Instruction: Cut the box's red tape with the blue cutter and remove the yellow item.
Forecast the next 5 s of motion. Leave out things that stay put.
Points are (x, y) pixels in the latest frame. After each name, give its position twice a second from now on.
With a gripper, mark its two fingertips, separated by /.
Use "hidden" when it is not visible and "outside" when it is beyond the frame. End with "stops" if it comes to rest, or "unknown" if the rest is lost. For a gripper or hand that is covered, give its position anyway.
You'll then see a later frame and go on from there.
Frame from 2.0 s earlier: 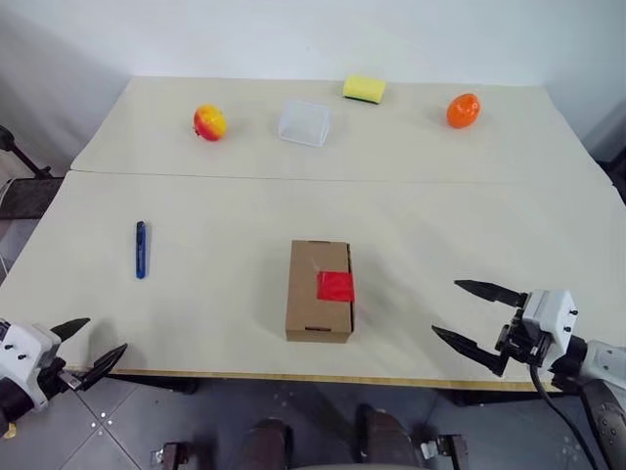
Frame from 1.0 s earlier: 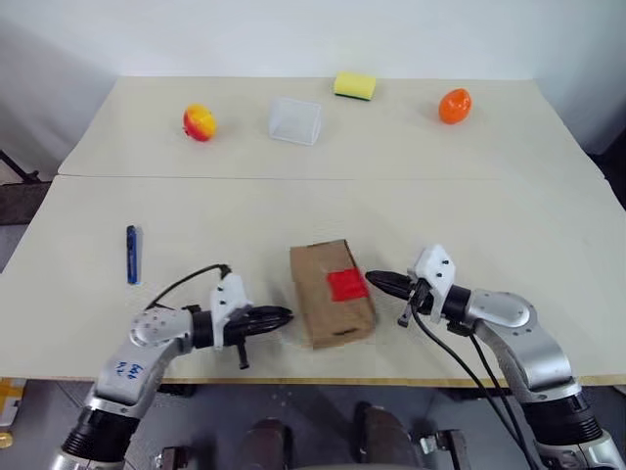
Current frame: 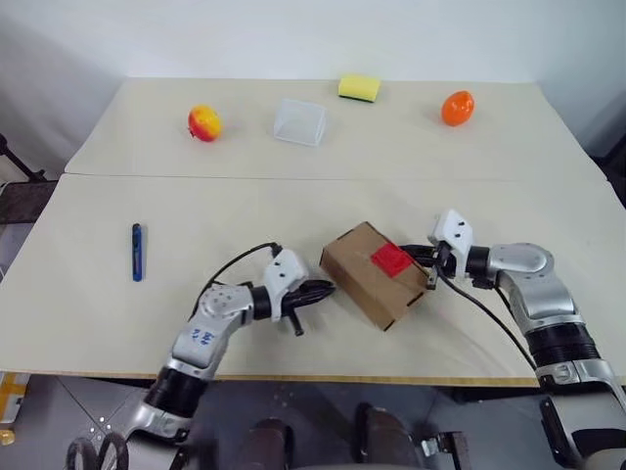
blue cutter: (137, 253) (132, 256) (141, 251) (133, 256) (139, 256) (191, 292) (256, 337) (295, 357) (306, 357) (316, 357) (323, 356)
left gripper: (335, 285)/(335, 289) (54, 311)/(108, 315) (45, 320)/(100, 316) (110, 257)/(167, 251) (131, 264)/(153, 257) (186, 295)/(194, 296) (250, 333)/(252, 342) (289, 352)/(289, 364) (299, 352)/(299, 364) (309, 352)/(309, 363) (315, 352)/(315, 363)
right gripper: (393, 249)/(393, 253) (434, 244)/(424, 295) (420, 237)/(410, 301) (426, 255)/(416, 313) (427, 257)/(413, 312) (406, 288)/(396, 333) (378, 330)/(374, 360) (355, 350)/(354, 359) (345, 352)/(344, 360) (335, 355)/(335, 361) (327, 357)/(327, 362)

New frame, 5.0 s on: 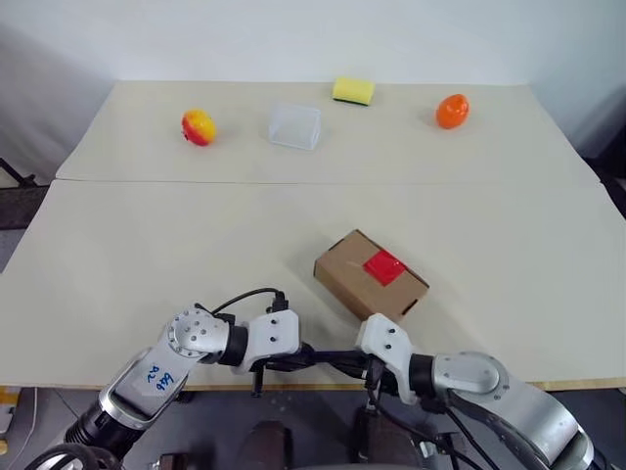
blue cutter: (323, 356) (309, 334) (342, 302) (346, 302) (349, 304) (349, 301) (349, 299) (351, 294) (399, 268) (431, 235) (433, 234)
left gripper: (315, 352)/(315, 363) (299, 329)/(299, 342) (337, 294)/(335, 308) (341, 295)/(339, 310) (343, 296)/(341, 310) (343, 294)/(342, 307) (342, 292)/(341, 306) (342, 280)/(344, 302) (291, 262)/(297, 285) (344, 258)/(345, 265) (363, 257)/(363, 261)
right gripper: (327, 357)/(327, 362) (409, 356)/(405, 384) (395, 281)/(381, 296) (376, 290)/(365, 302) (367, 293)/(362, 299) (366, 307)/(360, 314) (366, 296)/(359, 305) (366, 292)/(361, 298) (416, 267)/(414, 272) (447, 234)/(445, 240) (446, 233)/(444, 239)

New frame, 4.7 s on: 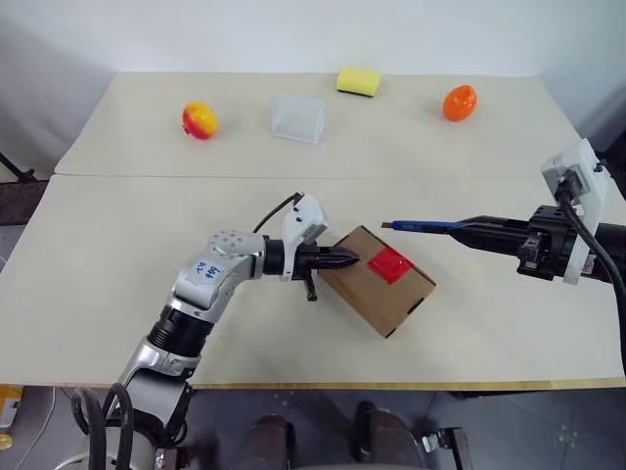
blue cutter: (436, 227) (431, 239) (431, 241) (435, 240) (431, 243) (431, 241) (432, 242) (432, 233) (437, 245) (440, 253) (437, 247)
left gripper: (359, 256)/(359, 259) (366, 258)/(366, 262) (371, 261)/(371, 265) (374, 263)/(374, 267) (376, 264)/(376, 268) (376, 265)/(376, 269) (377, 266)/(377, 270) stops
right gripper: (451, 226)/(449, 232) (442, 238)/(440, 244) (441, 240)/(439, 246) (444, 239)/(442, 244) (440, 241)/(438, 247) (440, 240)/(438, 246) (442, 241)/(440, 247) (442, 232)/(440, 237) (446, 244)/(444, 249) (450, 252)/(448, 257) (449, 247)/(447, 252)

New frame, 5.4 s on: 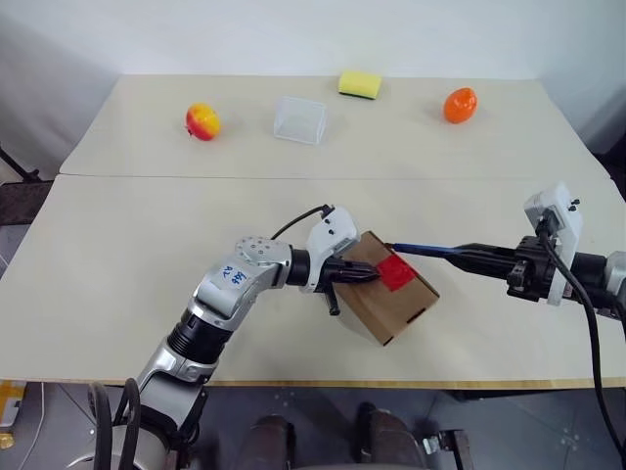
blue cutter: (435, 252) (439, 254) (444, 252) (445, 250) (443, 249) (441, 247) (439, 243) (437, 258) (459, 251) (487, 242) (515, 232)
right gripper: (445, 251)/(443, 257) (449, 253)/(447, 258) (454, 251)/(452, 257) (456, 250)/(454, 255) (454, 248)/(452, 254) (452, 246)/(450, 252) (452, 242)/(450, 248) (447, 258)/(445, 263) (473, 251)/(471, 256) (506, 242)/(503, 248) (538, 233)/(536, 239)

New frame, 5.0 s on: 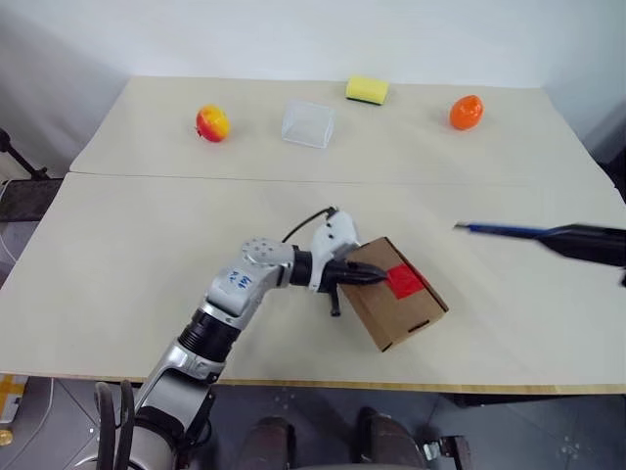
cardboard box with red tape: (390, 294) (383, 292) (379, 290) (375, 289) (342, 291) (337, 293) (339, 293) (345, 293) (344, 295) (346, 293) (363, 287)
blue cutter: (515, 232) (555, 245) (538, 287) (526, 285) (523, 283) (524, 283) (525, 284) (522, 284) (519, 283) (518, 282) (525, 288)
left gripper: (388, 273)/(388, 277) (341, 258)/(341, 262) (321, 280)/(321, 284) (332, 287)/(332, 291) (307, 281)/(307, 285) (309, 279)/(309, 283) (342, 267)/(342, 271) (338, 269)/(338, 273) (334, 272)/(334, 276) (333, 273)/(333, 277) (343, 274)/(343, 278)
right gripper: (538, 233)/(536, 239) (575, 239)/(560, 247) (509, 260)/(486, 269) (404, 271)/(403, 275) (384, 278)/(380, 284) (410, 255)/(393, 266) (393, 265)/(363, 276) (412, 275)/(383, 286) (400, 267)/(375, 287) (390, 273)/(373, 281) (393, 270)/(384, 275)

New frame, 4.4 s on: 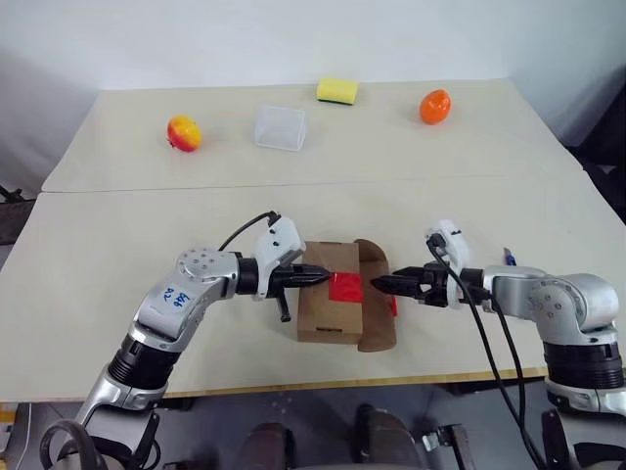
cardboard box with red tape: (342, 295) (359, 288) (376, 282) (443, 263) (434, 271) (436, 275) (433, 283) (429, 290) (436, 292) (450, 295) (458, 297)
blue cutter: (516, 281) (524, 287) (531, 292) (524, 287) (531, 290) (533, 291) (534, 291) (529, 288) (525, 287) (529, 289) (531, 290)
yellow and white egg-shaped item: hidden hidden hidden hidden hidden (404, 277) (378, 284) (384, 309) (381, 305) hidden hidden
left gripper: (331, 273)/(331, 277) (341, 274)/(341, 278) (352, 275)/(352, 279) (397, 286)/(397, 290) (378, 285)/(378, 288) (406, 268)/(406, 272) (355, 294)/(355, 298) (323, 290)/(327, 303) (302, 271)/(309, 300) (342, 253)/(343, 294) (425, 254)/(424, 304)
right gripper: (389, 274)/(371, 282) (393, 270)/(382, 276) (396, 267)/(393, 271) (446, 235)/(444, 238) (435, 239)/(433, 242) (447, 241)/(445, 244) (471, 254)/(469, 257) (478, 258)/(467, 269) (513, 256)/(486, 287) (534, 266)/(506, 312) (579, 277)/(542, 330)

